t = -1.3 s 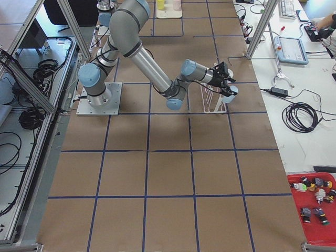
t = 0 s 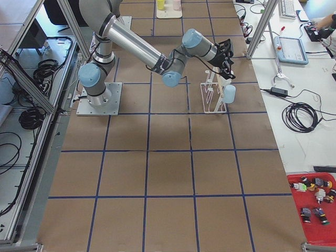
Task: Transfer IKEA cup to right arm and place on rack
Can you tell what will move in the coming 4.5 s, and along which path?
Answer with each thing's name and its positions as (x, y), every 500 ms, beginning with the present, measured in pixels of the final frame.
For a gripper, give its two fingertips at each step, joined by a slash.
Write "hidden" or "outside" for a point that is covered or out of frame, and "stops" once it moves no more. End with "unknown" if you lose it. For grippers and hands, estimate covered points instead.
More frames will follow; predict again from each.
robot's right gripper: (233, 64)/(234, 78) (220, 55)/(220, 68) (198, 49)/(198, 62) (187, 35)/(186, 46) (182, 30)/(182, 41) (177, 31)/(177, 42) stops

